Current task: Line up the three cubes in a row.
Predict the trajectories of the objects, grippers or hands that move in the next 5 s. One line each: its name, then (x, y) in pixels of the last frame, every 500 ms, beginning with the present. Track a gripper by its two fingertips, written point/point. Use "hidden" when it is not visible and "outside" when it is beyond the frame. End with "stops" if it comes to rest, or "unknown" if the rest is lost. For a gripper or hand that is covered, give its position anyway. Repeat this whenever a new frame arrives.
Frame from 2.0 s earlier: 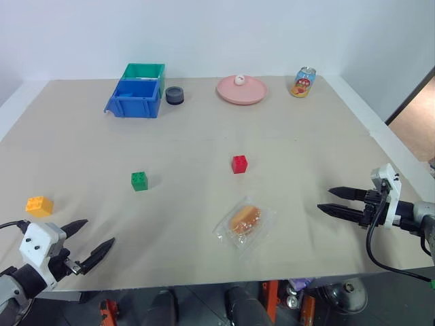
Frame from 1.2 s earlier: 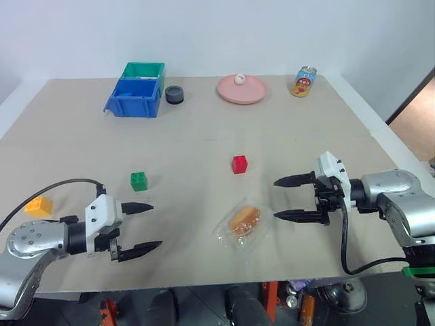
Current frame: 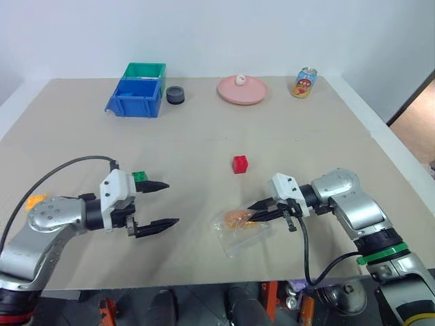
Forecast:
bread roll in clear wrapper: (241, 223) (312, 165) (346, 157) (355, 155) stops
red toy cube: (239, 164) (239, 164) (239, 164) (239, 164) (239, 164) (237, 164) (233, 163) (233, 163) (235, 162) (240, 188) (231, 200)
left gripper: (169, 185)/(179, 219) (196, 174)/(205, 206) (205, 172)/(215, 203) (199, 172)/(212, 200) (168, 179)/(184, 204) (166, 177)/(183, 202) (170, 174)/(188, 198) (173, 173)/(191, 197) (164, 179)/(183, 202) (156, 184)/(172, 210) (154, 189)/(170, 216)
right gripper: (247, 208)/(247, 220) (326, 153)/(319, 162) (350, 150)/(344, 156) (346, 126)/(329, 135) (288, 165)/(272, 177) (258, 174)/(240, 185) (247, 172)/(228, 182) (240, 162)/(222, 170) (242, 161)/(228, 168) (244, 184)/(236, 198) (234, 193)/(228, 210)

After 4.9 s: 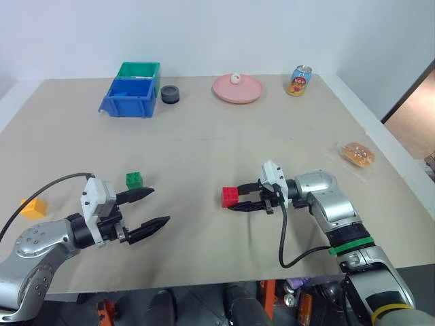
red toy cube: (230, 197) (236, 210) (247, 206) (250, 206) (250, 207) (255, 207) stops
yellow toy cube: (37, 207) (37, 207) (37, 207) (37, 207) (37, 207) (37, 207) (37, 207) (37, 207) (40, 204) (43, 200) (43, 200)
left gripper: (154, 190)/(170, 217) (152, 185)/(169, 212) (152, 181)/(169, 208) (151, 179)/(168, 206) (151, 178)/(168, 204) (150, 176)/(167, 202) (139, 184)/(158, 201) (120, 192)/(143, 196) (123, 187)/(149, 191) (126, 182)/(154, 185) (129, 178)/(147, 178)
right gripper: (233, 191)/(227, 208) (239, 202)/(234, 220) (250, 199)/(244, 216) (253, 200)/(247, 216) (255, 200)/(253, 220) (262, 199)/(267, 227) (276, 159)/(278, 186) (275, 111)/(274, 137) (258, 128)/(258, 156) (241, 145)/(241, 175) (242, 146)/(241, 175)

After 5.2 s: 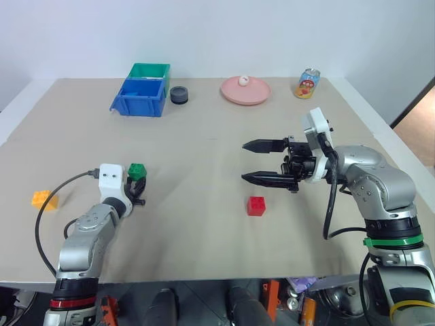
green toy cube: (137, 173) (159, 177) (186, 191) (208, 203) (215, 206) (217, 206) stops
left gripper: (130, 177)/(144, 176) (152, 178)/(165, 185) (181, 190)/(189, 201) (204, 200)/(209, 213) (210, 202)/(215, 216) (213, 201)/(217, 216) (218, 199)/(221, 214) (215, 200)/(218, 215) (196, 185)/(202, 203) (176, 169)/(187, 192) (142, 152)/(162, 172)
right gripper: (242, 147)/(241, 176) (244, 155)/(248, 188) (253, 165)/(261, 201) (264, 173)/(273, 212) (267, 181)/(276, 218) (265, 179)/(272, 215) (265, 178)/(272, 214) (265, 177)/(272, 212) (263, 172)/(270, 208) (261, 168)/(268, 205) (250, 166)/(259, 204)

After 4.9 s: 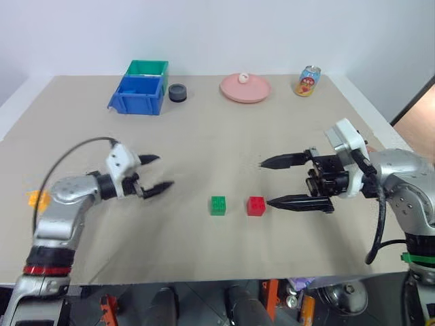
yellow toy cube: (43, 200) (43, 200) (43, 200) (43, 200) (43, 200) (45, 198) (85, 158) (175, 190) (181, 204) (181, 209) (176, 208)
left gripper: (160, 157)/(174, 182) (104, 171)/(131, 183) (56, 194)/(91, 197) (22, 207)/(66, 203) (28, 200)/(69, 196) (37, 202)/(57, 199) (77, 164)/(94, 162) (170, 187)/(178, 201) (177, 198)/(181, 215) (177, 203)/(182, 219) (175, 201)/(177, 220)
right gripper: (260, 165)/(266, 202) (243, 162)/(250, 199) (235, 157)/(239, 191) (228, 151)/(230, 185) (232, 150)/(233, 184) (233, 150)/(235, 183) (234, 149)/(235, 183) (238, 149)/(239, 182) (244, 151)/(243, 185) (247, 151)/(246, 185) (247, 153)/(246, 186)

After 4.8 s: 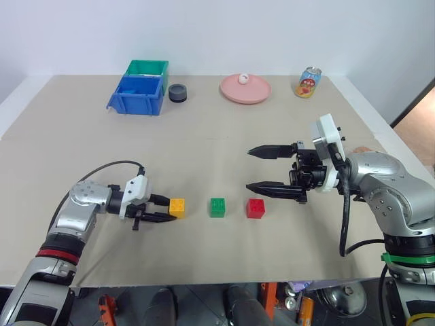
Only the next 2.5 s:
left gripper: (173, 202)/(177, 218) (178, 198)/(177, 223) (172, 195)/(172, 224) (153, 178)/(160, 205) (117, 150)/(138, 166) (80, 146)/(112, 145)
right gripper: (247, 153)/(246, 186) (247, 152)/(246, 186) (247, 150)/(246, 184) (252, 143)/(249, 175) (267, 129)/(258, 156) (304, 126)/(279, 135)

